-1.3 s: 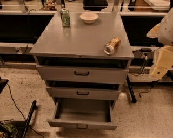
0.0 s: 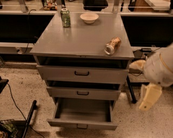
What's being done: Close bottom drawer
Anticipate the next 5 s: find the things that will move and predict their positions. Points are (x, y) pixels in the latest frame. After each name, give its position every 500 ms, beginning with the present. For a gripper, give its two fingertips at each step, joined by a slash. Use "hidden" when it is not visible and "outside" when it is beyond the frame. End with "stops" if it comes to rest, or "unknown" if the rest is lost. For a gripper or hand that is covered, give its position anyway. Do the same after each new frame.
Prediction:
robot gripper with yellow fingers: (130, 66)/(139, 111) (132, 71)/(140, 116) (129, 76)/(135, 120) (123, 81)/(127, 122) (117, 86)/(120, 124) (109, 98)/(110, 133) (105, 104)/(105, 137) (104, 105)/(103, 137) (102, 109)/(102, 137) (101, 113)/(101, 137) (99, 116)/(100, 137)

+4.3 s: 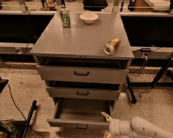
gray drawer with black handle: (82, 114) (82, 114) (82, 114) (82, 114) (82, 114) (82, 114) (82, 114) (82, 114) (83, 113) (83, 111) (83, 108)
robot gripper with yellow fingers: (101, 113)/(102, 137) (99, 115)/(100, 137) (98, 120)/(99, 137) (97, 127)/(97, 137) (95, 134)/(96, 137) (95, 134)/(95, 137) (94, 133)/(94, 134) (93, 130)/(93, 132) (93, 127)/(93, 129) (94, 124)/(94, 125) (93, 117)/(93, 118)

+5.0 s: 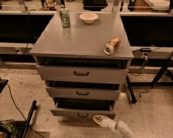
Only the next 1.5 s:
gray drawer with black handle: (83, 108) (84, 105) (84, 104) (84, 103)
robot gripper with yellow fingers: (93, 117)/(93, 118) (93, 112)/(93, 113) (93, 109)/(93, 111) (94, 109)/(93, 110)

